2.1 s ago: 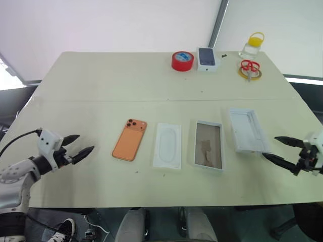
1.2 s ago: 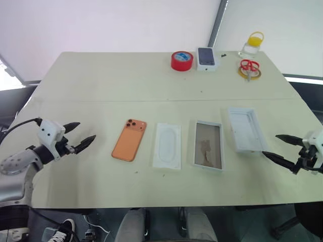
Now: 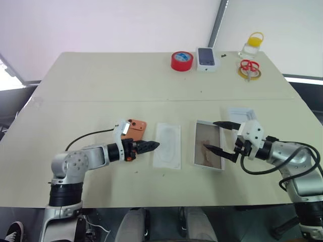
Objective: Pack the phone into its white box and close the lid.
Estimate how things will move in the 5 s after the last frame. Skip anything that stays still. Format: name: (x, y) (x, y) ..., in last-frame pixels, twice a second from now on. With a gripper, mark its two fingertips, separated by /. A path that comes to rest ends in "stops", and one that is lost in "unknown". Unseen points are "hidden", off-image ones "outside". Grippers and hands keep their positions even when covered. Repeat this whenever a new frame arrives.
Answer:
white insert tray: (168, 146) (174, 145) (173, 145) (168, 140) (169, 123) (177, 123) (178, 128) (178, 132) (178, 135) (178, 135) (179, 139)
white box base with brown interior: (209, 145) (209, 145) (209, 145) (208, 144) (199, 140) (179, 142) stops
left gripper: (159, 144)/(158, 145) (167, 148)/(166, 150) (164, 147)/(163, 148) (159, 142)/(158, 143) (160, 126)/(158, 128) (168, 126)/(167, 128) (160, 121)/(164, 124) (153, 117)/(161, 121) (134, 108)/(145, 114) (121, 105)/(134, 110) (122, 102)/(135, 108)
right gripper: (212, 123)/(203, 144) (213, 122)/(203, 143) (210, 137)/(204, 158) (205, 158)/(205, 174) (197, 158)/(196, 163) (184, 151)/(183, 168) (182, 141)/(181, 152) (180, 131)/(179, 136) (172, 129)/(172, 130) (172, 141)/(172, 142) (176, 149)/(176, 150)

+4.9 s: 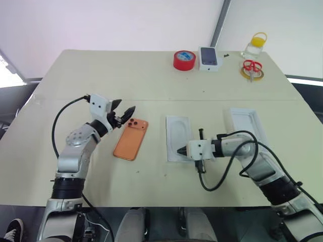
orange phone: (130, 140) (130, 140) (127, 140) (128, 140) (131, 141) (133, 142) (130, 140) (129, 134) (131, 131) (131, 132) (144, 117)
white insert tray: (180, 139) (178, 143) (178, 143) (178, 143) (178, 143) (178, 143) (178, 143) (178, 143) (178, 143) (178, 143) (169, 132)
white box base with brown interior: (180, 142) (178, 143) (178, 143) (178, 143) (178, 143) (178, 143) (178, 143) (178, 143) (178, 143) (178, 143) (169, 133)
left gripper: (122, 100)/(135, 106) (121, 109)/(134, 116) (111, 127)/(120, 129) (127, 134)/(123, 136) (136, 137)/(132, 139) (140, 142)/(137, 143) (137, 142)/(134, 144) (134, 137)/(132, 139) (137, 135)/(135, 136) (136, 136)/(134, 138) (150, 121)/(148, 123)
right gripper: (177, 150)/(177, 152) (174, 143)/(174, 145) (155, 123)/(155, 124) (149, 139)/(148, 140) (146, 139)/(146, 141) (145, 139)/(144, 141) (144, 136)/(143, 138) (153, 138)/(154, 145) (179, 155)/(181, 176) (179, 161)/(179, 169) (166, 150)/(166, 153)

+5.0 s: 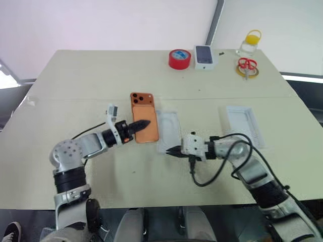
orange phone: (144, 117) (146, 115) (158, 121) (160, 123) (160, 126) (164, 126) (184, 131) (202, 136) (203, 137) (201, 137) (200, 137)
white insert tray: (169, 132) (161, 125) (160, 126) (159, 126) hidden hidden hidden hidden hidden hidden hidden
white box base with brown interior: (169, 133) (161, 126) (160, 127) (159, 127) (160, 127) (164, 128) (185, 133) (203, 138) (203, 138) (201, 138) (200, 138)
white box lid with orange phone picture: (245, 129) (245, 129) (245, 129) (245, 129) (245, 129) (246, 130) (252, 132) stops
left gripper: (150, 121)/(148, 123) (152, 119)/(150, 121) (162, 125)/(160, 127) (165, 122)/(160, 125) (151, 124)/(149, 126) (140, 122)/(139, 124) (170, 133)/(169, 134) (188, 138)/(187, 139) (176, 133)/(178, 138) (147, 120)/(156, 132) (134, 116)/(144, 132)
right gripper: (166, 150)/(166, 153) (152, 140)/(151, 155) (169, 127)/(166, 143) (174, 125)/(169, 140) (175, 124)/(171, 137) (182, 126)/(182, 127) (198, 133)/(198, 135) (217, 139)/(217, 140) (222, 135)/(219, 140) (235, 120)/(223, 134) (241, 118)/(229, 132)

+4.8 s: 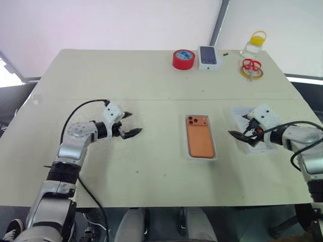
white box lid with orange phone picture: (253, 131) (252, 130) (252, 130) (252, 130) (225, 101) (175, 123) (175, 129) (188, 134) (197, 137) (197, 138) (200, 137)
left gripper: (132, 114)/(142, 129) (135, 118)/(146, 135) (139, 122)/(149, 141) (141, 124)/(152, 144) (145, 119)/(150, 130) (149, 117)/(149, 118) (159, 125)/(159, 126) (174, 127)/(175, 128) (180, 126)/(180, 128) (176, 129)/(177, 131) (180, 125)/(181, 126)
right gripper: (242, 116)/(228, 132) (239, 121)/(230, 132) (237, 126)/(232, 132) (235, 129)/(234, 132) (212, 101)/(212, 103) (168, 127)/(169, 129) (170, 127)/(171, 129) (194, 125)/(196, 127) (215, 122)/(216, 124) (213, 126)/(213, 127) (214, 126)/(214, 127)

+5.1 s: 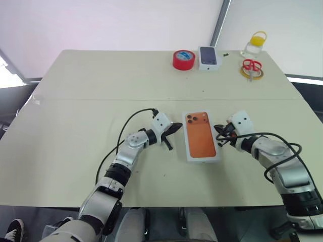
left gripper: (182, 124)/(182, 125) (186, 120)/(187, 122) (182, 117)/(182, 119) (180, 112)/(181, 113) (189, 115)/(190, 116) (189, 118)/(190, 119) (185, 123)/(186, 124) (182, 126)/(183, 127) (183, 124)/(183, 126) (181, 125)/(182, 126) (181, 113)/(181, 114)
right gripper: (214, 126)/(214, 127) (216, 120)/(216, 122) (215, 118)/(215, 119) (218, 111)/(218, 112) (210, 114)/(210, 115) (207, 119)/(207, 120) (210, 129)/(210, 131) (212, 135)/(212, 137) (212, 129)/(212, 130) (210, 124)/(210, 126) (208, 117)/(208, 118)

